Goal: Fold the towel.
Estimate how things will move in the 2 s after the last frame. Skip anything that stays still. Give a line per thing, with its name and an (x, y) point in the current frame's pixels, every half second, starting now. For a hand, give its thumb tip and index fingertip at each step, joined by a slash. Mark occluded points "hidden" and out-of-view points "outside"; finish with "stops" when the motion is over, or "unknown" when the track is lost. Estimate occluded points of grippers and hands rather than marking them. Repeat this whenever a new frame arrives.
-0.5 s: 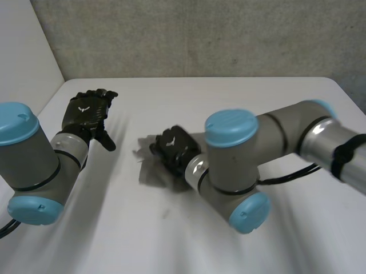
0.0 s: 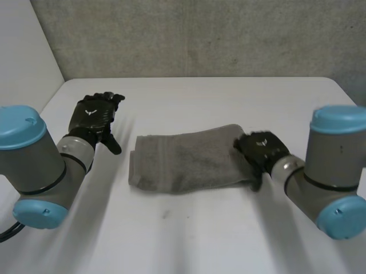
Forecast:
gray towel: (192, 160) (198, 163) (197, 163) (191, 162) (187, 170)
left robot hand: (118, 152)/(124, 98) (124, 158)/(130, 103) (124, 159)/(131, 105) (126, 146)/(129, 88) (146, 153)/(149, 98)
right robot hand: (255, 188)/(236, 145) (269, 189)/(250, 156) (261, 189)/(249, 167) (185, 160)/(171, 140) (216, 160)/(201, 110)

